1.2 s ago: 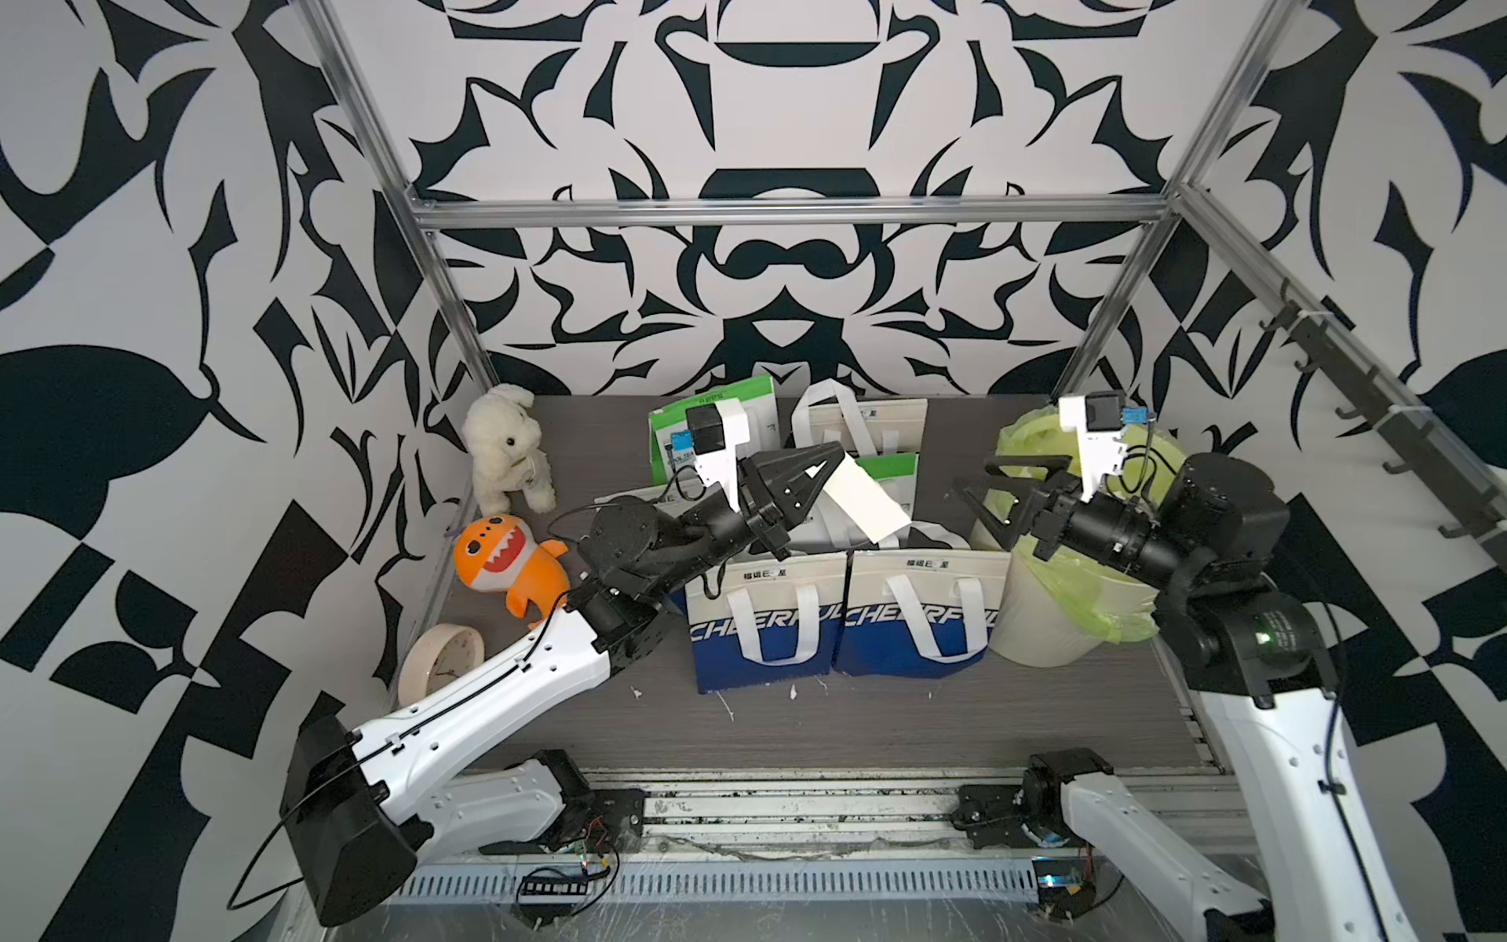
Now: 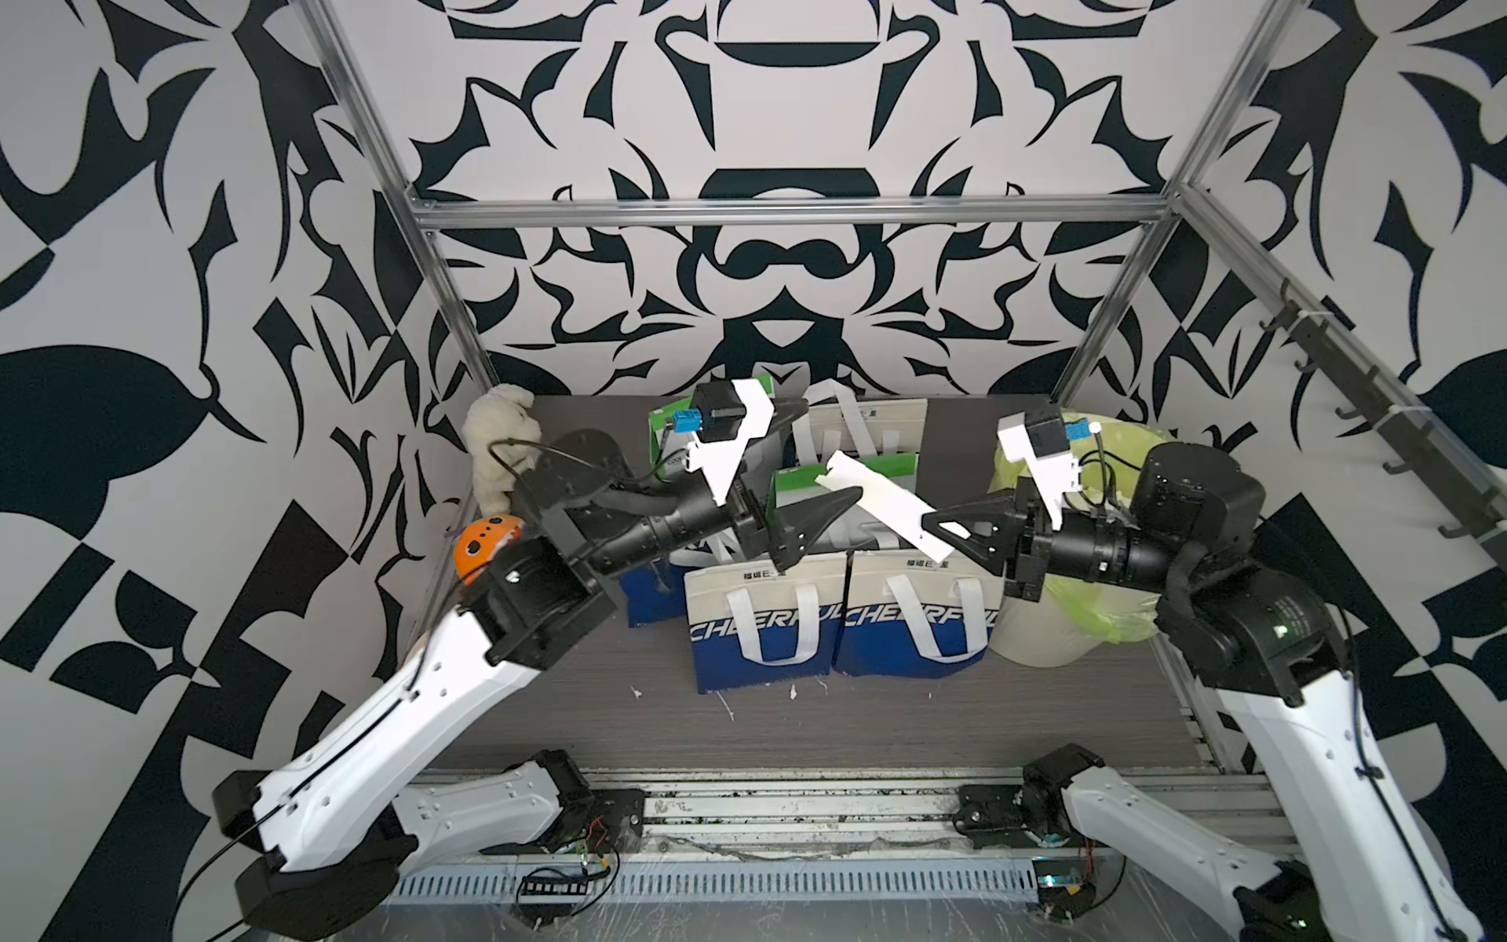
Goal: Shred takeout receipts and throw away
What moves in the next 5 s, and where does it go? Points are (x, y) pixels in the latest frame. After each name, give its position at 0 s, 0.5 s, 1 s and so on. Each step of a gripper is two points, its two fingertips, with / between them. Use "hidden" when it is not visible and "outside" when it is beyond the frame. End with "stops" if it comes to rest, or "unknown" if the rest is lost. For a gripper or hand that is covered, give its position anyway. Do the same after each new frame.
white paper receipt: (890, 506) (898, 536) (904, 560) (904, 560) (904, 563) (904, 558) (904, 551) (902, 549) (886, 515) (930, 489) (1015, 484)
robot's left gripper: (809, 406)/(861, 488) (871, 495)/(877, 546) (887, 525)/(890, 549) (886, 525)/(887, 544) (888, 537)/(888, 538) (894, 531)/(894, 531) (895, 526)/(896, 527) (891, 542)/(891, 543) (866, 504)/(866, 505) (935, 467)/(935, 467) (1028, 445)/(1028, 446)
robot's right gripper: (917, 521)/(917, 521) (914, 564)/(914, 564) (911, 559)/(911, 559) (911, 556)/(911, 556) (908, 563)/(913, 538) (896, 544)/(898, 529) (893, 530)/(893, 530) (884, 509)/(884, 509) (1008, 447)/(1009, 447) (1025, 492)/(1099, 505) (1109, 466)/(1198, 493)

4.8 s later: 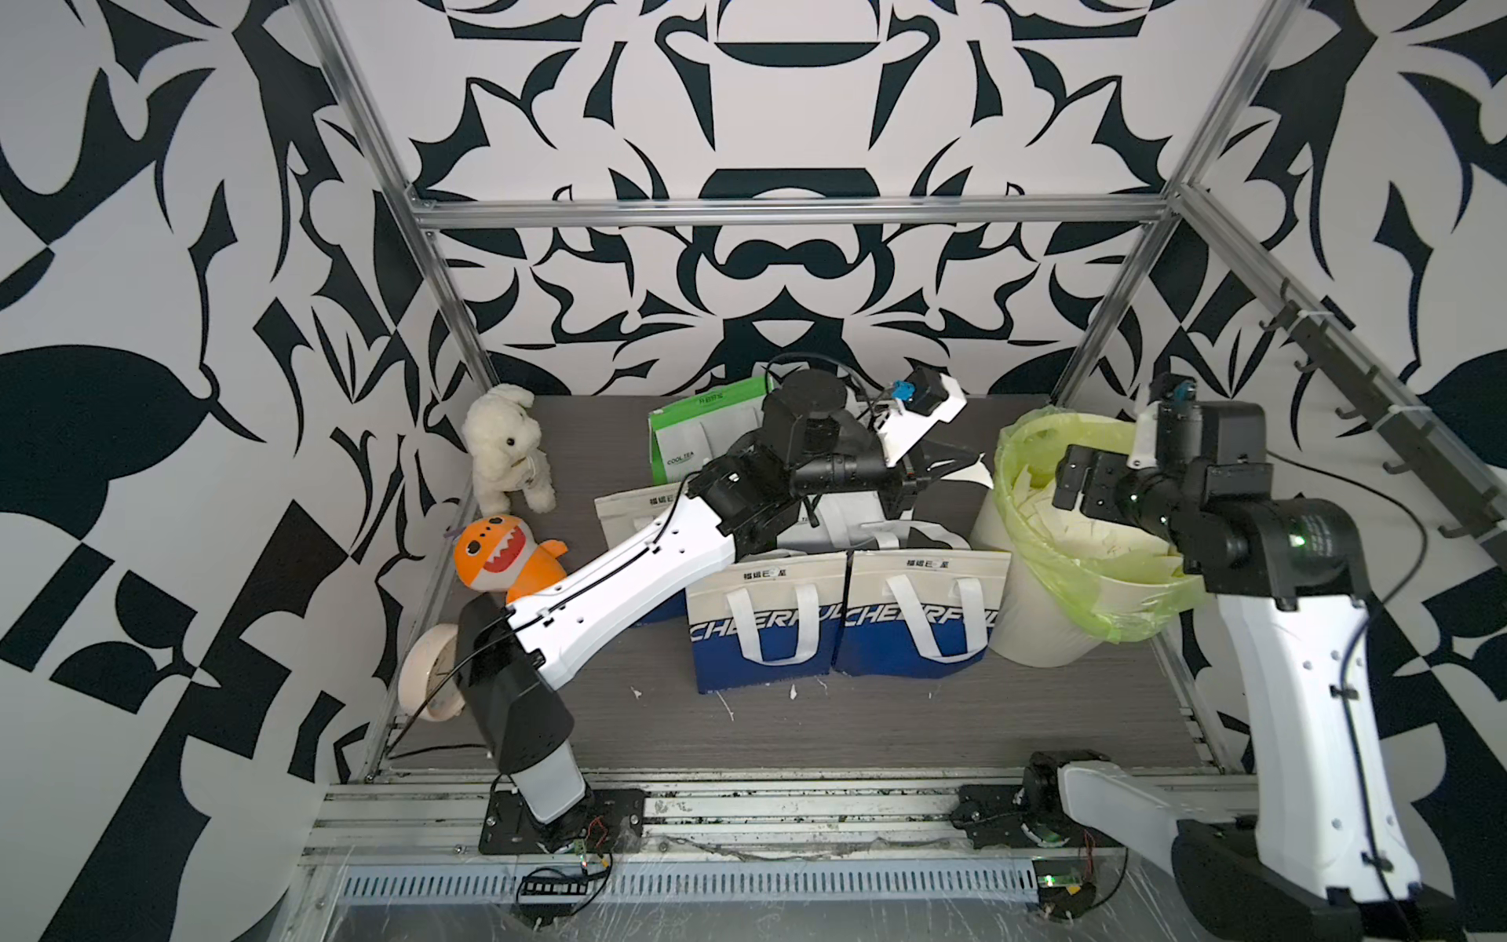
white paper receipt: (968, 473) (1085, 499) (1097, 509) (1097, 510) (1097, 509) (1085, 460) (1070, 420) stops
white bin with green liner: (1090, 535) (1090, 535) (1093, 535) (1093, 533) (1093, 530) (1074, 476) (1058, 436) stops
orange shark plush: (513, 570) (513, 570) (513, 570) (513, 570) (513, 570) (513, 570) (513, 570) (513, 570) (513, 570) (529, 551) (544, 532)
robot's left gripper: (976, 457)/(977, 457) (1098, 472)/(1098, 473) (1093, 459)/(1125, 527) (1014, 428)/(1055, 507) (626, 450)/(714, 495) (560, 552)/(642, 572) (581, 556)/(651, 576) (495, 518)/(563, 496) (484, 576)/(539, 538) (515, 563)/(571, 538) (529, 545)/(586, 526)
robot's right gripper: (1059, 473)/(1143, 492) (1161, 494)/(1248, 522) (1155, 510)/(1240, 538) (1084, 546)/(1153, 567) (1036, 631)/(1072, 655) (1039, 583)/(1077, 606) (986, 524)/(1039, 536) (993, 559)/(1041, 571) (958, 560)/(1015, 566) (942, 542)/(998, 541) (941, 547)/(998, 546)

